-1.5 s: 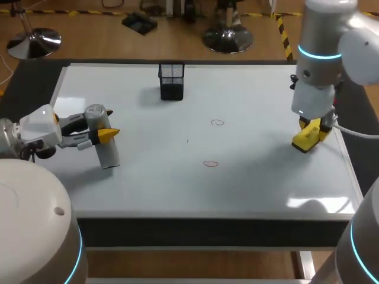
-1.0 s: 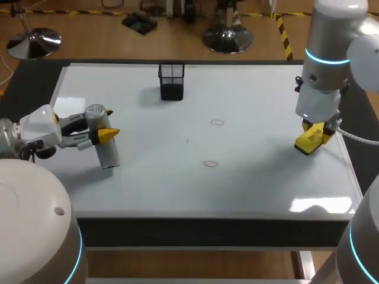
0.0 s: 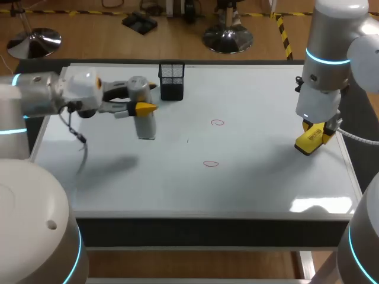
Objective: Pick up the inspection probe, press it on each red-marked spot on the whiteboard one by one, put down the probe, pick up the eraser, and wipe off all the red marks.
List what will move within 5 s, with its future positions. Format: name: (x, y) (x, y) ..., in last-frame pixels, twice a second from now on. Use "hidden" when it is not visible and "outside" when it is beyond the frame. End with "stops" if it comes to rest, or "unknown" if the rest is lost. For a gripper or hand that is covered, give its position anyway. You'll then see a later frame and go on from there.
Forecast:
grey inspection probe: (142, 108) (169, 103) (197, 98) (219, 94) (219, 93) (219, 95) (219, 95) (219, 92) (217, 78) (212, 55) (210, 44)
robot's left gripper: (150, 95) (192, 88) (222, 85) (229, 81) (229, 82) (229, 82) (230, 82) (230, 82) (227, 64) (222, 42) (220, 31)

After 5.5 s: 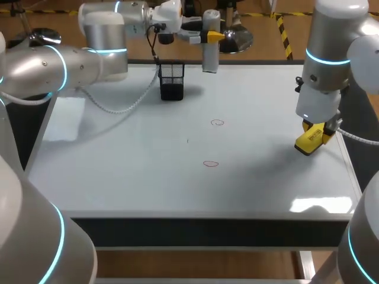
yellow whiteboard eraser: (313, 137) (313, 137) (280, 133) (244, 122) (216, 117) (205, 120) (207, 122) (215, 123) (226, 123) (237, 124) (258, 129)
robot's right gripper: (317, 136) (317, 136) (284, 131) (246, 116) (215, 113) (206, 116) (207, 119) (216, 120) (228, 121) (238, 122) (267, 119)

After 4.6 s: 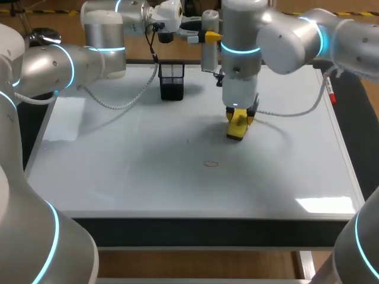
grey inspection probe: (210, 41) (210, 41) (210, 41) (210, 41) (210, 41) (210, 44) (211, 56) (210, 82) (205, 109) (204, 124) (209, 134)
yellow whiteboard eraser: (239, 124) (263, 131) (287, 138) (312, 145) stops
robot's left gripper: (219, 28) (219, 28) (219, 28) (219, 28) (219, 28) (219, 29) (221, 43) (223, 71) (214, 100) (214, 112) (220, 123)
robot's right gripper: (241, 121) (274, 121) (302, 135) (316, 143) stops

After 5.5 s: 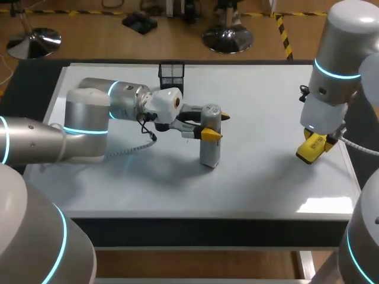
grey inspection probe: (210, 135) (212, 136) (212, 136) (205, 130) (188, 114) (176, 104) (165, 94) (154, 85) stops
yellow whiteboard eraser: (314, 147) (314, 147) (314, 147) (314, 147) (314, 147) (314, 147) (314, 147) (314, 147) (293, 154) (267, 163) (240, 170)
robot's left gripper: (221, 124) (224, 125) (223, 125) (220, 121) (200, 104) (179, 87) (166, 77) (160, 72) stops
robot's right gripper: (319, 144) (319, 144) (319, 144) (319, 144) (319, 144) (319, 144) (319, 144) (319, 144) (319, 144) (278, 158) (243, 166)

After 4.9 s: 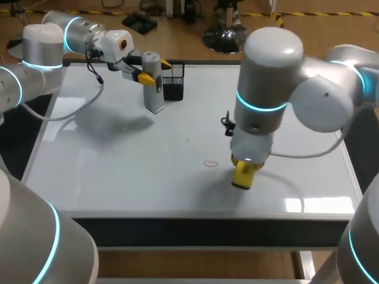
yellow whiteboard eraser: (246, 170) (219, 171) (208, 163) (208, 164) (212, 165) (226, 163) (241, 164) (248, 162) (253, 161) (256, 149) (251, 126)
robot's right gripper: (248, 165) (220, 167) (209, 160) (208, 161) (211, 163) (227, 160) (242, 162) (252, 157) (254, 157) (257, 148) (253, 122)

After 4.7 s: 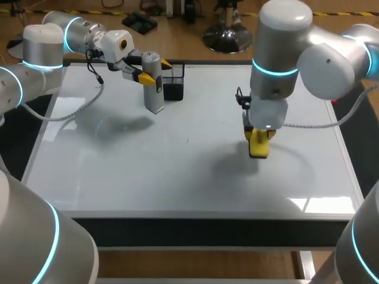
yellow whiteboard eraser: (259, 140) (247, 116) (232, 98) (223, 92) stops
robot's right gripper: (259, 137) (247, 111) (233, 92) (221, 89) (222, 87) (222, 88) (222, 89) (224, 88) (235, 82) (254, 70) (270, 64)

